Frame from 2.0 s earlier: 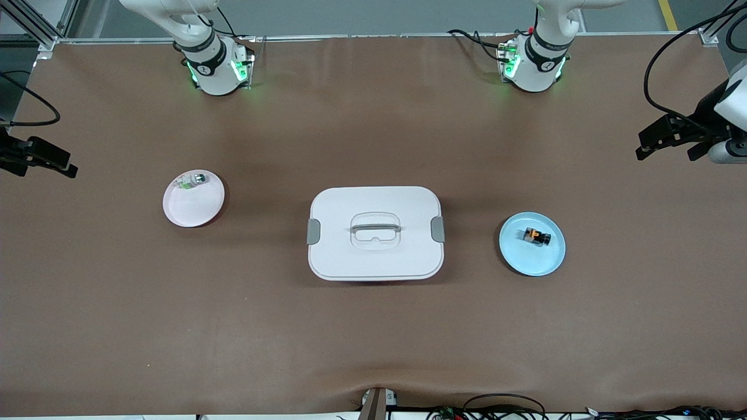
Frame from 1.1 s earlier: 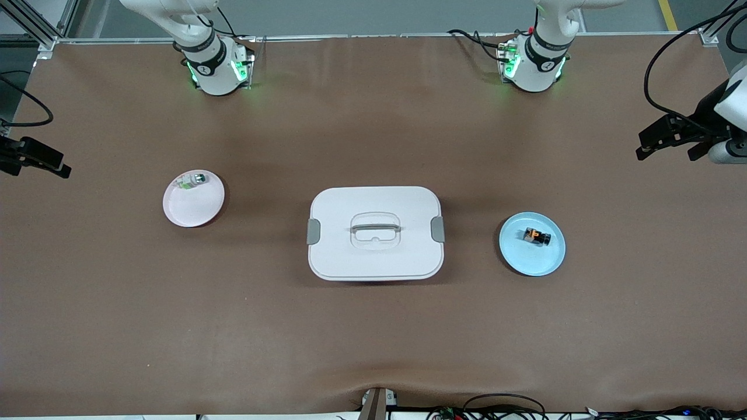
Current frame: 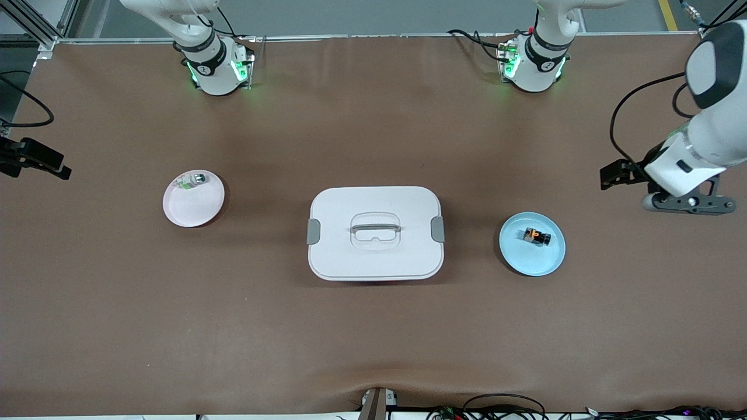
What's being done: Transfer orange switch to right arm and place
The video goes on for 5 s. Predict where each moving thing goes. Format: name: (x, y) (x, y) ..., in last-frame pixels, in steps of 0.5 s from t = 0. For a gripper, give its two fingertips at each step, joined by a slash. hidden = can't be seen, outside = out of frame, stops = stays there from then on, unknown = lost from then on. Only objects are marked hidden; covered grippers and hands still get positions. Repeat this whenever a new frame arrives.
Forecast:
robot's left gripper: (605, 186)/(648, 189) (573, 200)/(614, 205) (548, 215)/(586, 221) (536, 229)/(571, 238) (527, 230)/(560, 240) (528, 227)/(559, 239) (525, 231)/(556, 242) (523, 233)/(554, 243) (525, 236)/(549, 243) (525, 239)/(548, 245) (529, 231)/(553, 233)

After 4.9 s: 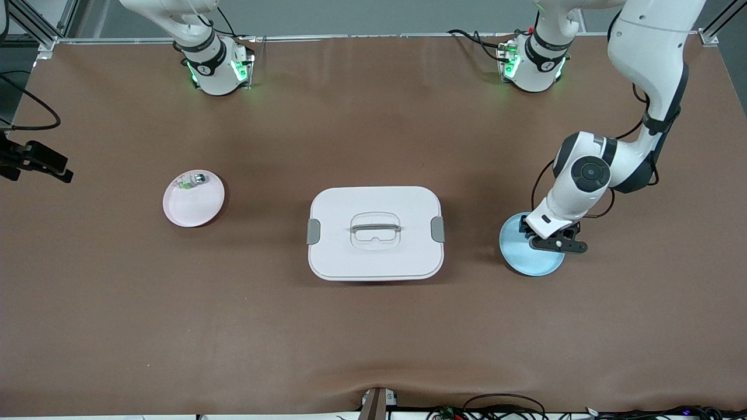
orange and black switch: hidden (532, 183) (540, 146) (523, 121) (463, 130) (398, 154) (348, 161) (330, 155) stops
robot's left gripper: (529, 236)/(553, 238) (531, 191)/(558, 190) (543, 161)/(572, 158) (525, 126)/(555, 119) (465, 134)/(489, 118) (391, 161)/(405, 138) (343, 173)/(346, 146) (327, 167)/(328, 141) stops
robot's right gripper: (20, 176)/(69, 178) (25, 175)/(73, 176) (29, 174)/(77, 176) (39, 172)/(83, 173) (59, 168)/(95, 172) (108, 162)/(136, 171) (184, 175)/(208, 178) (267, 159)/(296, 152) (299, 151)/(332, 140) (305, 150)/(338, 138) (318, 157)/(346, 146)

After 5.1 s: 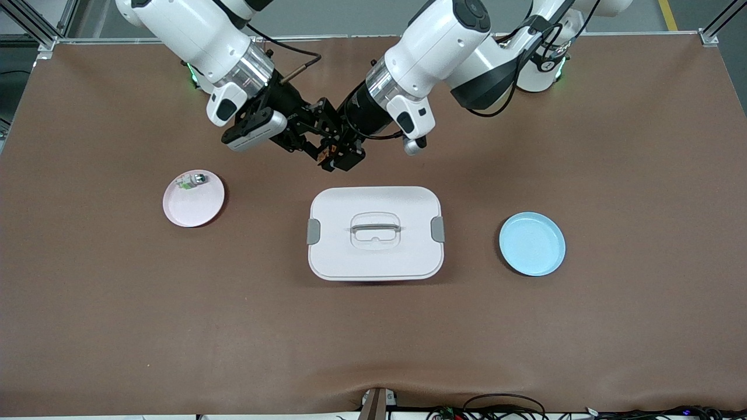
orange and black switch: (326, 154) (327, 155) (321, 157) (297, 163) (270, 170) (220, 180) (191, 194) (184, 197) (173, 203) (181, 210) (201, 209)
robot's left gripper: (326, 168)/(327, 141) (328, 169)/(328, 143) (327, 170)/(328, 140) (333, 176)/(333, 141) (369, 201)/(364, 164) (403, 204)/(404, 168) (462, 195)/(485, 170) (557, 196)/(592, 184) (656, 190)/(695, 187) (660, 170)/(704, 168) (656, 169)/(700, 168)
robot's right gripper: (321, 157)/(345, 148) (323, 159)/(340, 152) (324, 159)/(340, 153) (318, 162)/(335, 155) (258, 173)/(274, 160) (215, 189)/(225, 172) (185, 203)/(191, 187) (181, 206)/(185, 191) (172, 210)/(176, 197) (177, 218)/(183, 206) (201, 216)/(207, 204)

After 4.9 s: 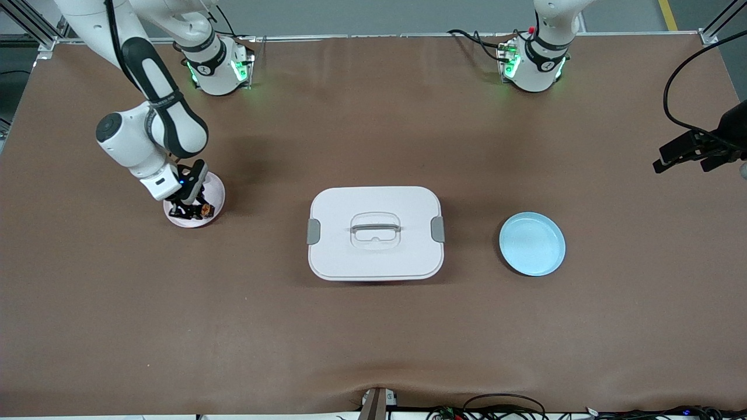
robot's right gripper: (199, 218)/(204, 205) (203, 211)/(208, 199) (194, 209)/(199, 197) (193, 209)/(199, 195) (187, 216)/(200, 191) (184, 221)/(199, 195) (188, 224)/(204, 198) (177, 220)/(192, 191) (128, 213)/(147, 180) (74, 186)/(108, 159) (34, 160)/(77, 142)

